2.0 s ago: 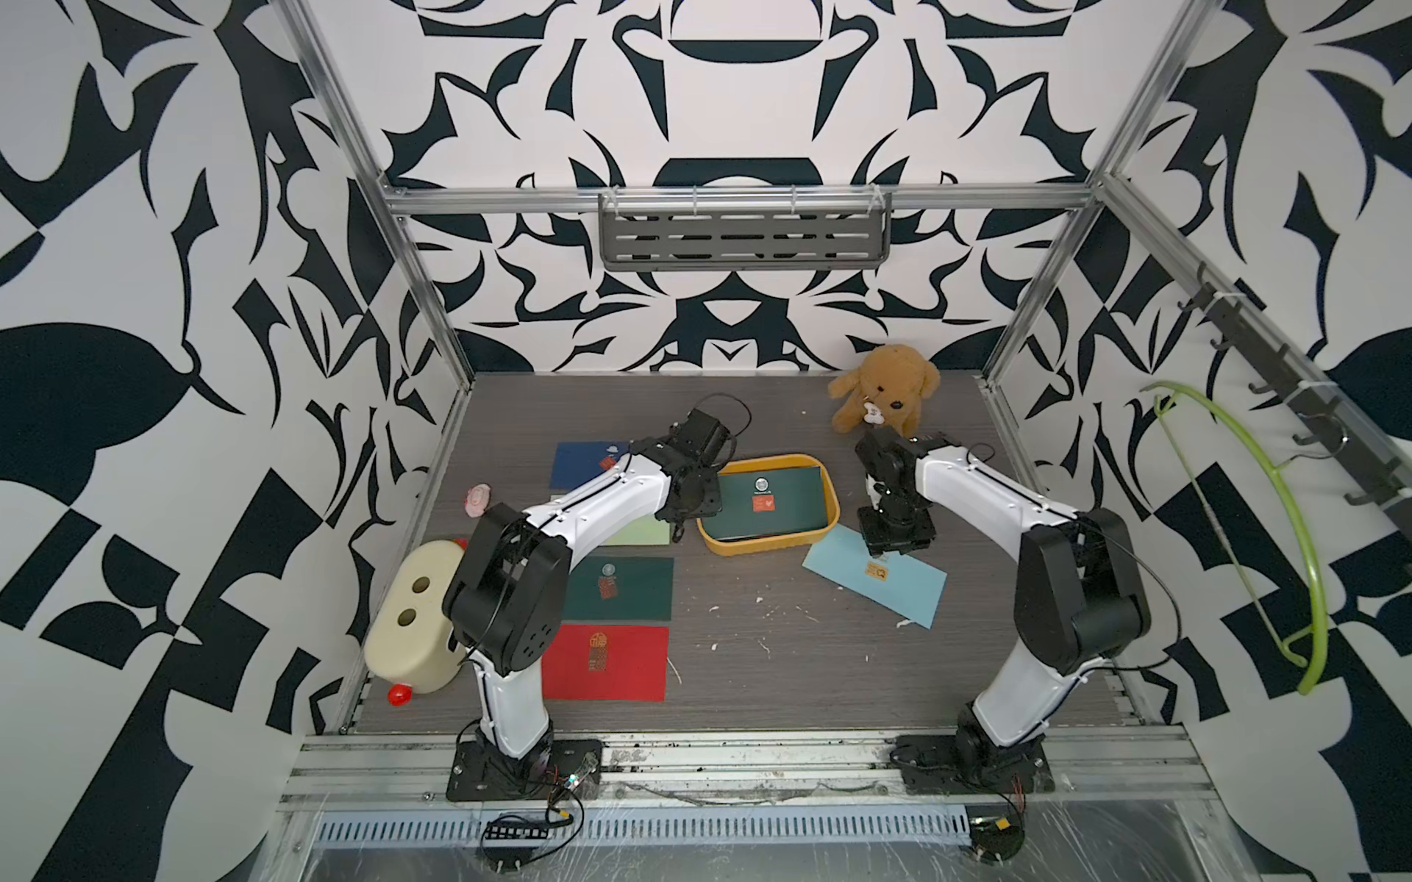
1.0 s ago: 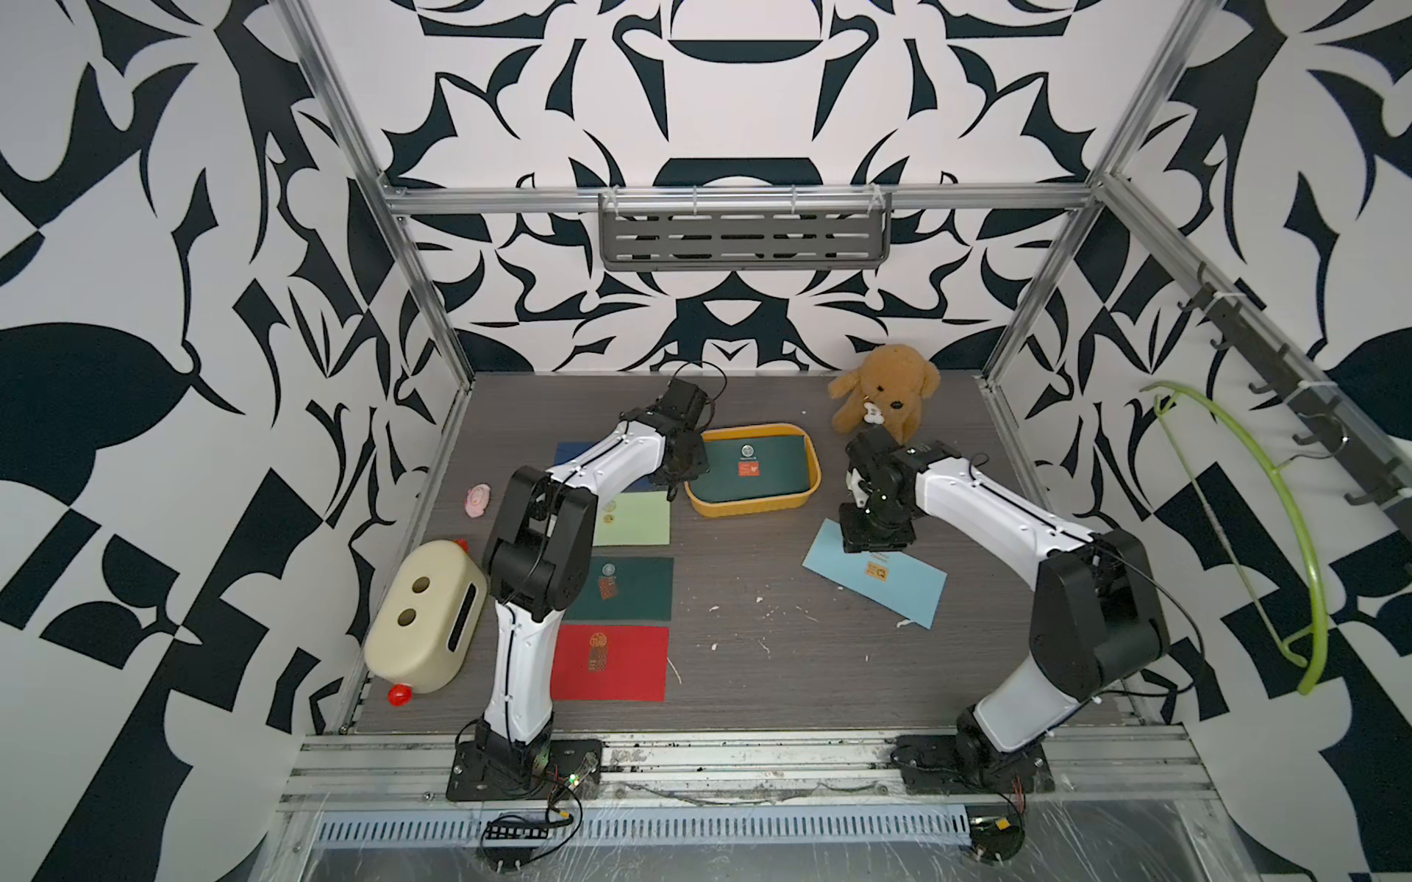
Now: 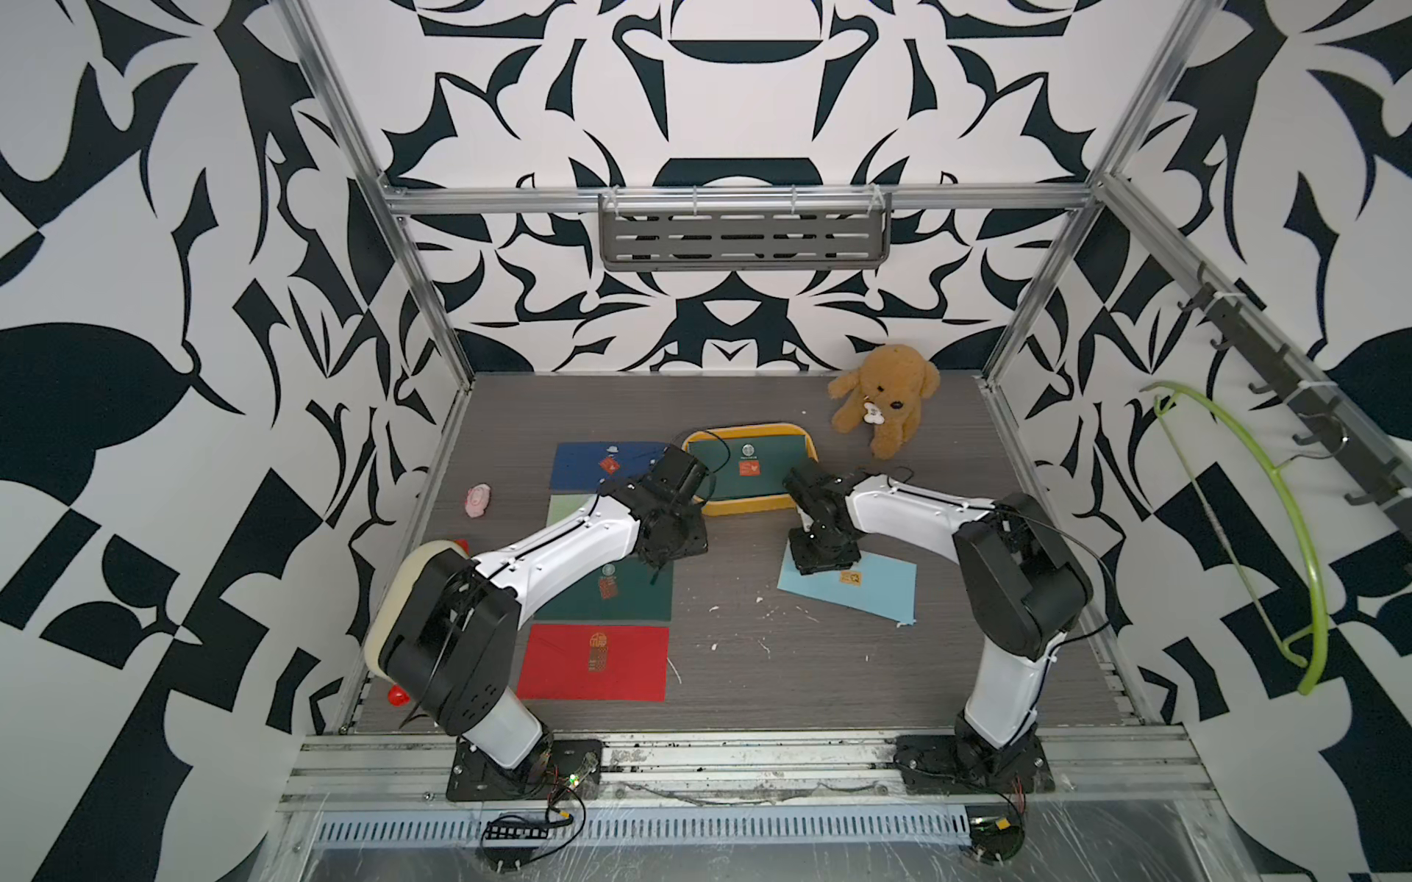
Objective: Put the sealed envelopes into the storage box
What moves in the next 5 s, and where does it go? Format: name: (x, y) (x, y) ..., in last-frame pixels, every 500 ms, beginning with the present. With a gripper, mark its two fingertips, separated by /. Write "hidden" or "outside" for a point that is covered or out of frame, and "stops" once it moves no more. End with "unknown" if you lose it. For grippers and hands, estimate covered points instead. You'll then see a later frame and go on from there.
light blue envelope: (847, 580) (833, 585) (819, 589) stops
robot's left gripper: (673, 547)/(700, 541) (712, 571)/(739, 562) (728, 598)/(753, 586) (737, 601)/(762, 587) (730, 584)/(757, 574) (721, 604)/(752, 599) (732, 602)/(764, 597) (736, 603)/(768, 598) stops
robot's right gripper: (799, 567)/(820, 564) (762, 578)/(784, 573) (822, 584)/(843, 585) stops

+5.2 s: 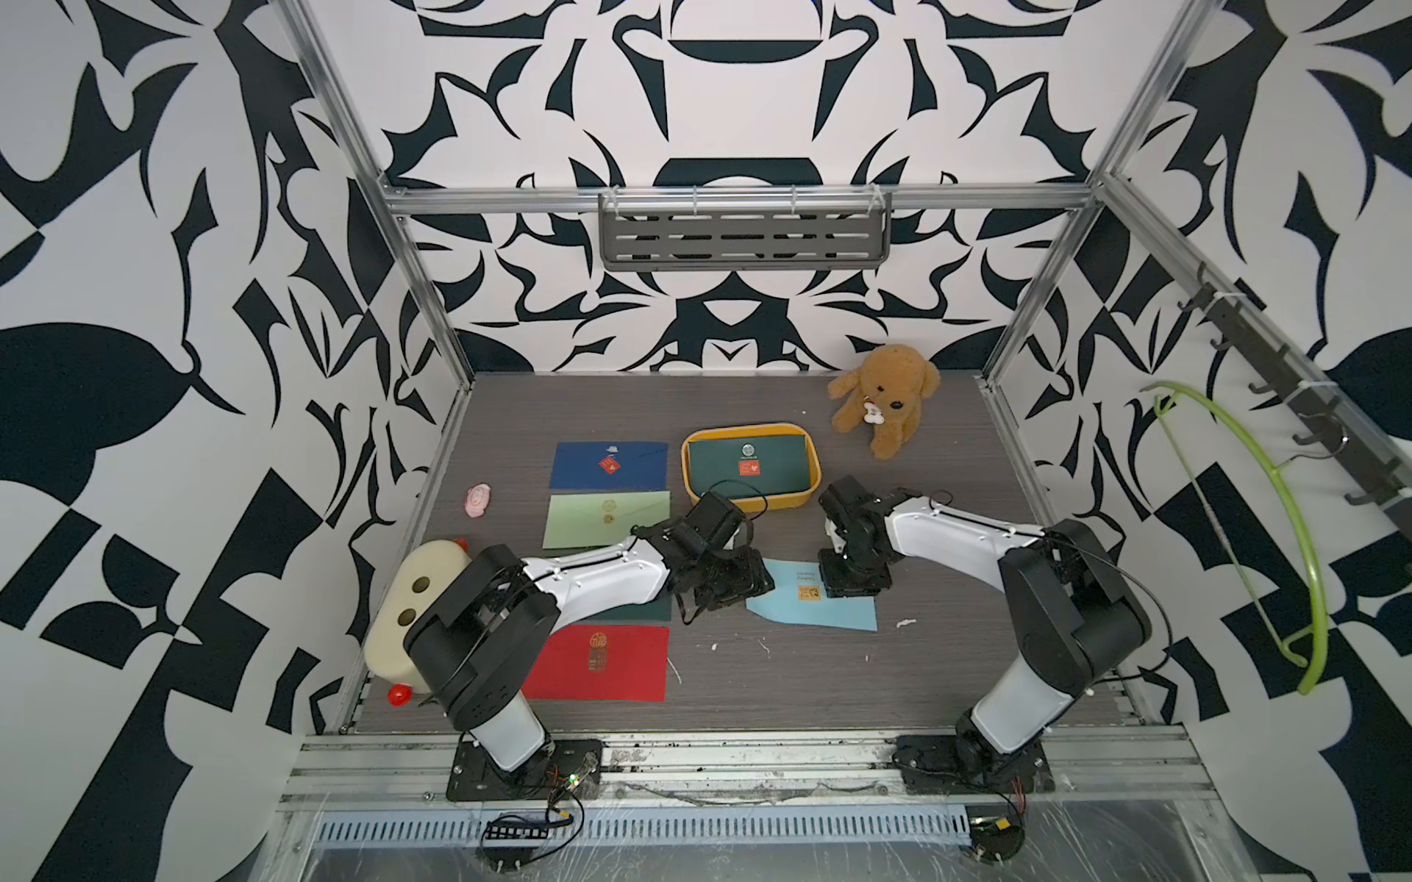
robot's left gripper: (745, 595)/(773, 586) (750, 585)/(777, 574) (729, 579)/(754, 566) (720, 600)/(749, 590) (733, 604)/(762, 595) (758, 599)/(785, 588) (755, 590)/(778, 582) (759, 586)/(771, 583) (764, 590)/(765, 590) (767, 573)/(768, 573) (765, 571)/(766, 571)
robot's right gripper: (826, 594)/(843, 594) (822, 593)/(839, 592) (820, 592)/(837, 590) (819, 592)/(836, 590) (819, 592)/(836, 590) (819, 592)/(836, 590) (819, 592)/(836, 590) (819, 593)/(836, 590) (799, 589)/(825, 583) (804, 552)/(827, 536) (806, 568)/(819, 547)

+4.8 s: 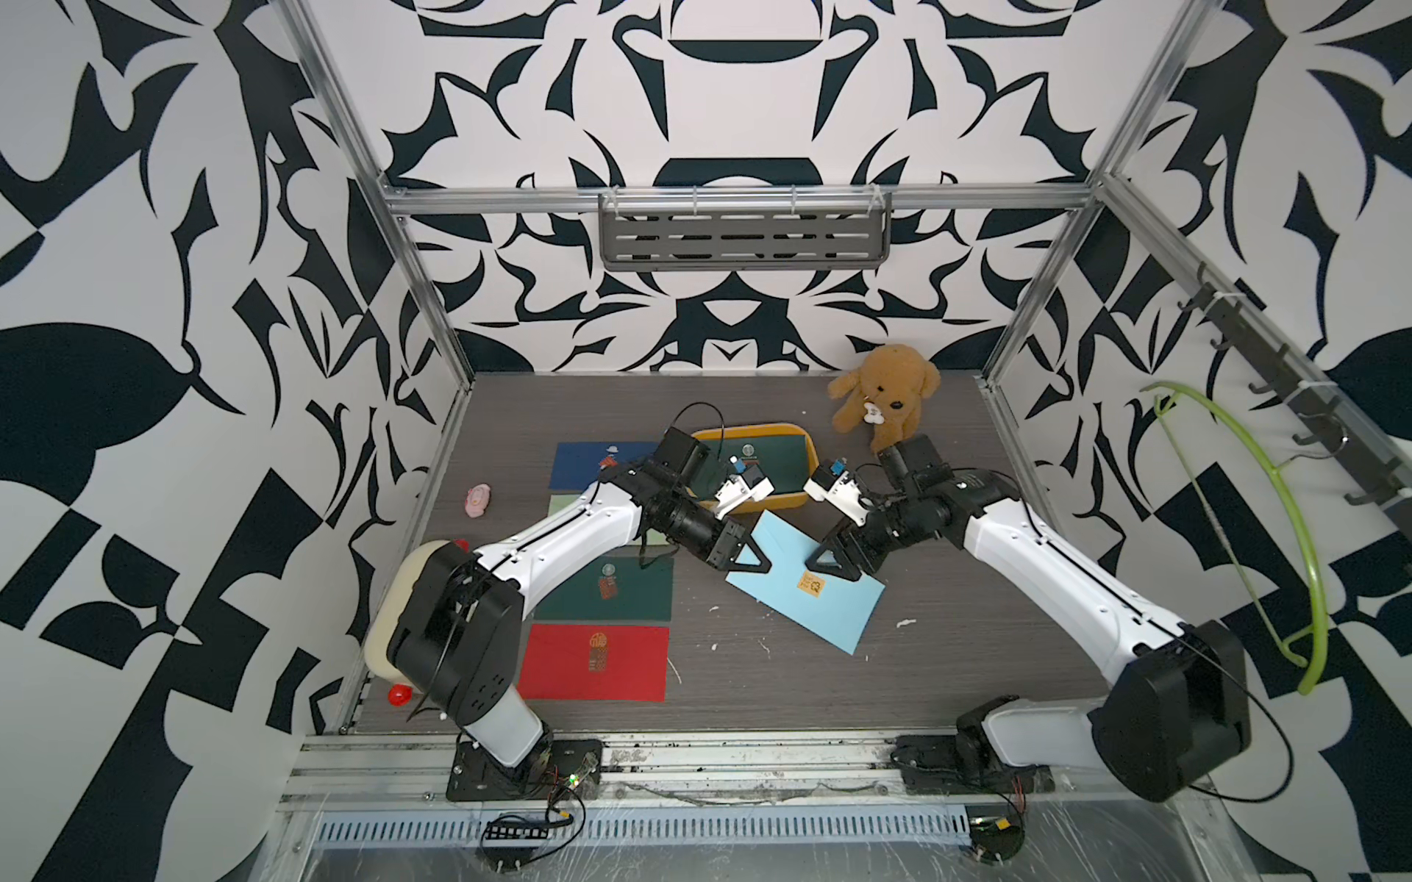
yellow storage box: (750, 467) (750, 467) (750, 467) (751, 468) (754, 473) (764, 496) (782, 547) (794, 567) (800, 565) (797, 545) (783, 507)
light blue envelope: (805, 582) (805, 582) (803, 573) (820, 562) (829, 548) (825, 535) (819, 542) (810, 551) (806, 558) (799, 544) (785, 505)
dark green envelope: (750, 467) (750, 467) (750, 467) (751, 467) (754, 472) (764, 496) (783, 547) (794, 567) hidden hidden hidden
robot's left gripper: (767, 568)/(767, 568) (760, 566)/(760, 566) (720, 526)/(736, 530) (681, 481)/(704, 477) (677, 481)/(696, 477) (698, 495)/(702, 495) (726, 532)/(730, 533) (730, 533)/(733, 535) (733, 533)/(736, 535) (728, 527)/(731, 528) (711, 501)/(719, 501)
robot's right gripper: (806, 564)/(822, 543) (807, 566)/(810, 561) (809, 563)/(810, 562) (824, 551)/(825, 551) (831, 539)/(832, 538) (830, 515)/(831, 514) (823, 527)/(824, 526) (812, 535)/(812, 535) (809, 548)/(810, 548) (816, 528)/(828, 521) (825, 489)/(866, 477)

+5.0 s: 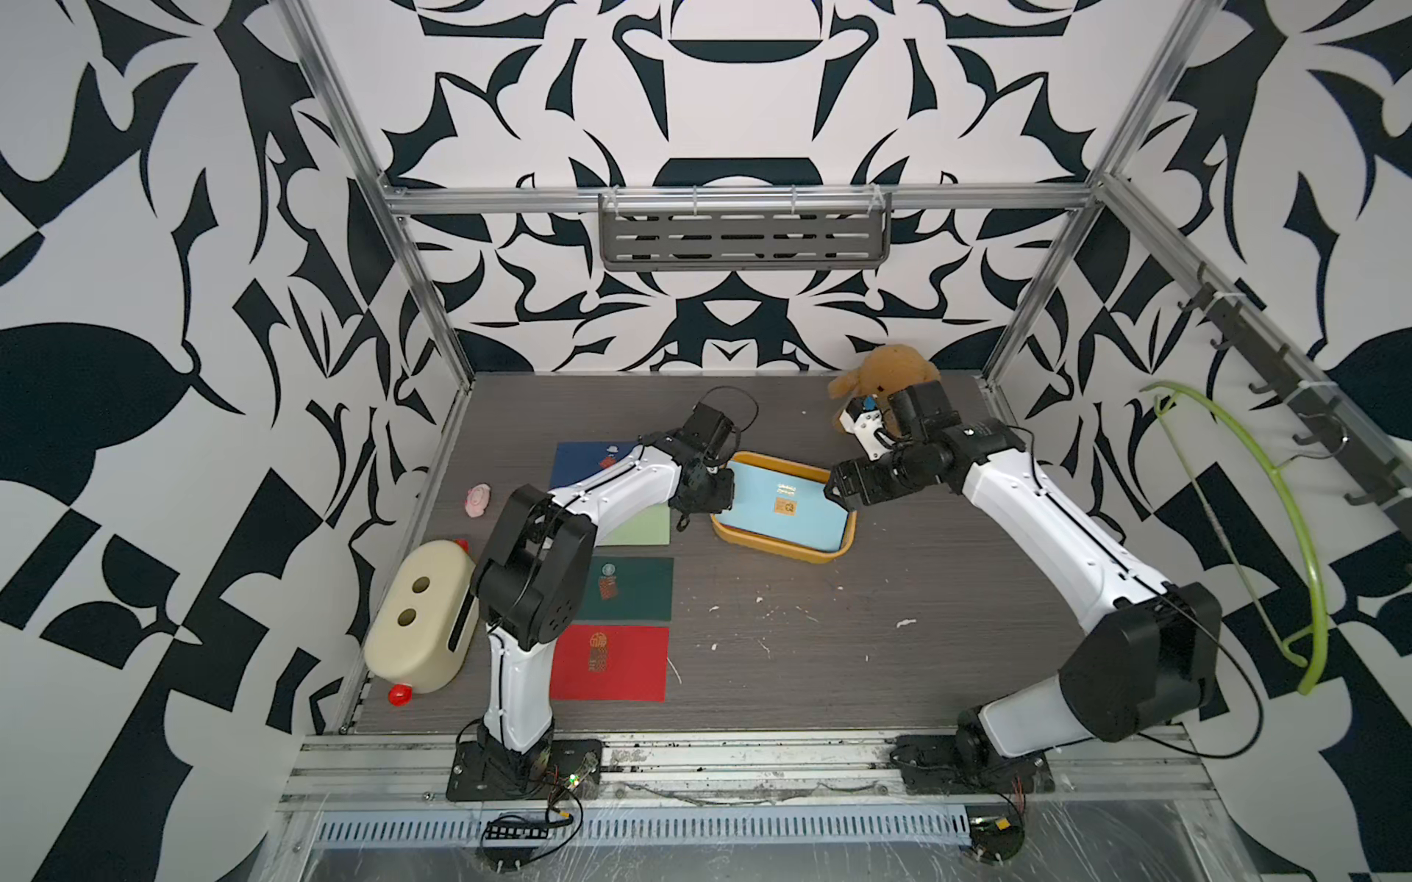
yellow storage box: (783, 507) (783, 506) (783, 505) (783, 505) (783, 505) (783, 501) (782, 493) (780, 481) stops
light blue envelope: (785, 505) (784, 503) (783, 503) (783, 503) (783, 503) (784, 499) (784, 490) (781, 478) stops
red envelope: (596, 661) (596, 661) (596, 661) (613, 661) (699, 639) (759, 620) (777, 613) stops
robot's left gripper: (711, 501)/(719, 501) (695, 481)/(722, 477) (612, 581)/(642, 571) (620, 669)/(651, 659) (721, 650)/(750, 642) (795, 616)/(823, 606) (745, 577)/(774, 565) (662, 566)/(691, 553) (681, 588)/(714, 584) (702, 588)/(732, 586) (706, 591)/(734, 590)
robot's right gripper: (825, 489)/(866, 477) (828, 480)/(879, 475) (783, 514)/(830, 509) (778, 527)/(825, 524) (826, 524)/(878, 531) (858, 522)/(894, 534) (852, 504)/(861, 508) (846, 484)/(849, 485) (842, 467)/(866, 473) (797, 584)/(806, 585) (796, 620)/(801, 620)

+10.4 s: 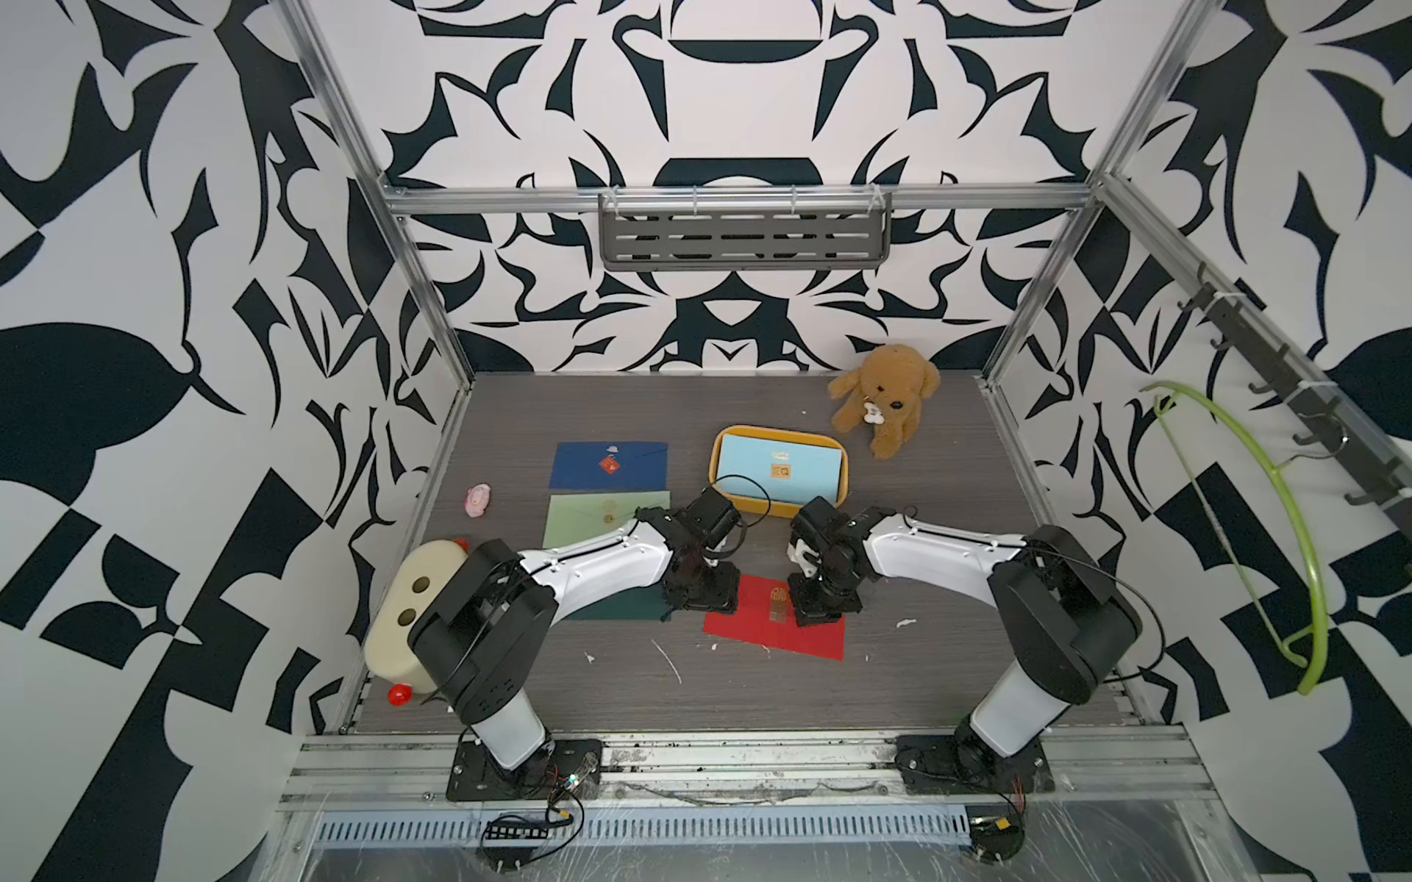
robot's left gripper: (701, 604)/(735, 606) (704, 616)/(738, 617) (707, 616)/(740, 615) (719, 601)/(751, 597) (719, 589)/(746, 581) (719, 590)/(741, 575) (729, 584)/(747, 566) (719, 601)/(739, 584) (724, 602)/(742, 589) (722, 601)/(724, 601) (732, 581)/(733, 580)
robot's right gripper: (801, 619)/(801, 619) (801, 619)/(802, 619) (801, 619)/(802, 619) (802, 618)/(803, 618) (802, 618)/(803, 618) (802, 618)/(803, 618) (802, 619)/(802, 619) (801, 620)/(801, 620) (790, 621)/(791, 621) (781, 619)/(783, 619) (797, 575)/(823, 559)

